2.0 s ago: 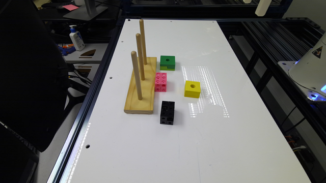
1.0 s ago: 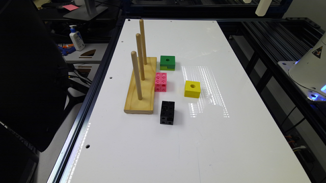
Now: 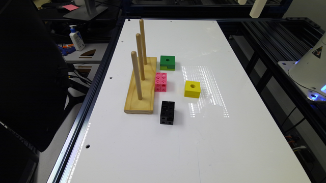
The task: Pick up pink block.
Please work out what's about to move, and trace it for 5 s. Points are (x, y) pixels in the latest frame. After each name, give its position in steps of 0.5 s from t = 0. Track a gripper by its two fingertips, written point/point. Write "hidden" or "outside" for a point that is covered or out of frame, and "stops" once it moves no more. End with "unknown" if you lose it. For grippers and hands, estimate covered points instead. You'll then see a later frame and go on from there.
robot gripper: (254, 17)/(242, 4) (251, 17)/(239, 4) (244, 17)/(233, 4) (236, 16)/(226, 3) (227, 16)/(219, 3) (219, 16)/(211, 3) (214, 16)/(207, 3) (205, 16)/(199, 3) (199, 20)/(194, 6) (193, 26)/(188, 12) (185, 40)/(181, 24)

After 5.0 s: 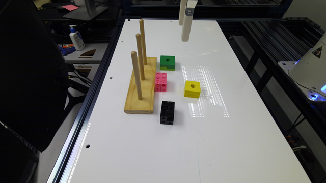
robot gripper: (185, 40)/(181, 24) (176, 49)/(174, 33) (170, 57)/(168, 40) (169, 65)/(168, 48) (167, 77)/(166, 58) (164, 78)/(163, 59) (163, 82)/(163, 64) (162, 90)/(162, 72) (161, 90)/(161, 72) (161, 95)/(160, 76) (161, 94)/(160, 77)

